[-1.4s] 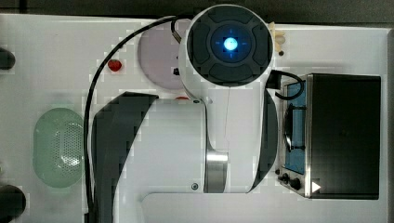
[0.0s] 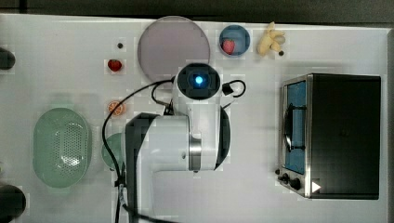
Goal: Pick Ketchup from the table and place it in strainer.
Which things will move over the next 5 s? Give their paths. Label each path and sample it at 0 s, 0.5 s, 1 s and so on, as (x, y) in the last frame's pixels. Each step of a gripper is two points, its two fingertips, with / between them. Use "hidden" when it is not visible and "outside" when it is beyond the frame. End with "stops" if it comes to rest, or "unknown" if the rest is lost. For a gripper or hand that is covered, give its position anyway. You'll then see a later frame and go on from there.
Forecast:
red ketchup bottle: (183, 124) hidden (183, 124) (184, 122) (174, 113) (158, 101) (123, 106) (76, 136) (64, 143) (64, 146) (63, 147)
gripper: (206, 130)/(176, 122) (204, 122)/(175, 124) (199, 120)/(173, 124) (196, 134)/(179, 136) (194, 125)/(175, 128) (184, 118)/(160, 123) (128, 126)/(103, 127) (74, 154)/(50, 153) (65, 157)/(34, 153) (77, 155)/(46, 149) (119, 144)/(89, 131)

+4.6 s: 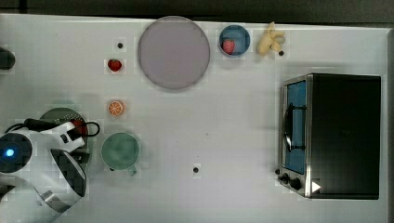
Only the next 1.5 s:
gripper: (80, 156)/(50, 150) (126, 140)/(97, 125) (217, 135)/(191, 101) (234, 162)/(211, 124)

